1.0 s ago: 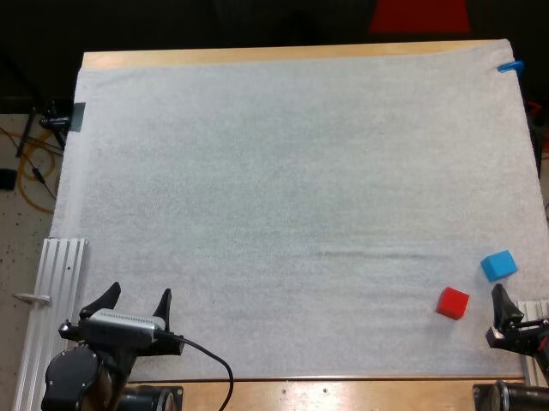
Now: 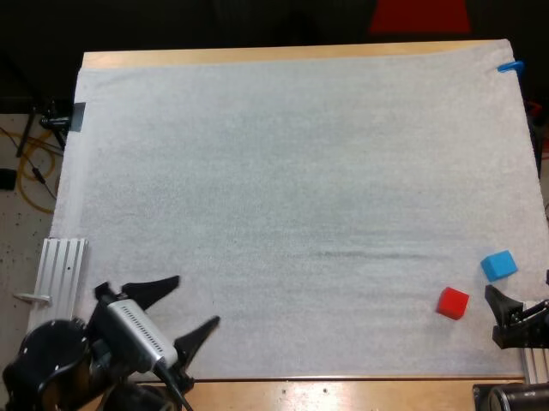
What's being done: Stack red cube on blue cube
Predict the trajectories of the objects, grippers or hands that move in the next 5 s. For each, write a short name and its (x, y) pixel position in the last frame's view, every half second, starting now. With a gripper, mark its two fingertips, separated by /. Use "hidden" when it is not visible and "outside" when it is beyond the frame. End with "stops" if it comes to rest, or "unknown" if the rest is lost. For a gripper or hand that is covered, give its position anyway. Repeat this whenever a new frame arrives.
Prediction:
red cube: (452, 303) (452, 303) (452, 303) (452, 303) hidden hidden hidden (508, 255) stops
robot's left gripper: (194, 321)/(192, 284) (228, 339)/(242, 301) (231, 336)/(245, 299) (231, 336)/(245, 299) (231, 336)/(245, 299) (231, 336)/(245, 299) (231, 336)/(246, 299) (230, 336)/(246, 300) (230, 336)/(246, 300) (206, 284)/(214, 248) (132, 243)/(115, 205)
robot's right gripper: (528, 306)/(517, 262) (517, 303)/(485, 258) (480, 303)/(443, 266) (464, 315)/(430, 281) (465, 311)/(440, 288) (484, 264)/(461, 237) (513, 262)/(497, 232) (512, 266)/(497, 237) (514, 270)/(496, 232) (522, 221)/(508, 179) outside/(547, 187)

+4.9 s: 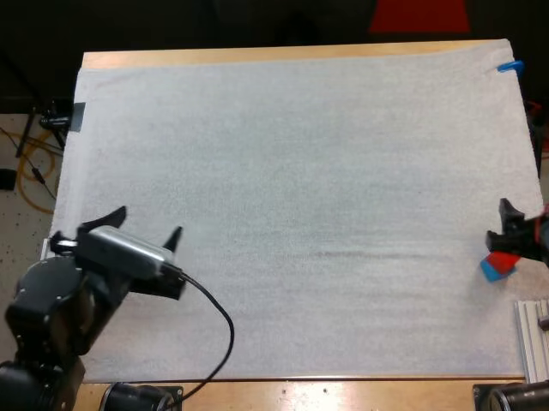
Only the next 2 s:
robot's left gripper: (151, 242)/(141, 203) (109, 298)/(82, 274) (123, 337)/(100, 310) (140, 308)/(121, 279) (144, 309)/(126, 279)
robot's right gripper: (541, 224)/(533, 181) outside outside (529, 296)/(530, 267) (525, 298)/(525, 268)

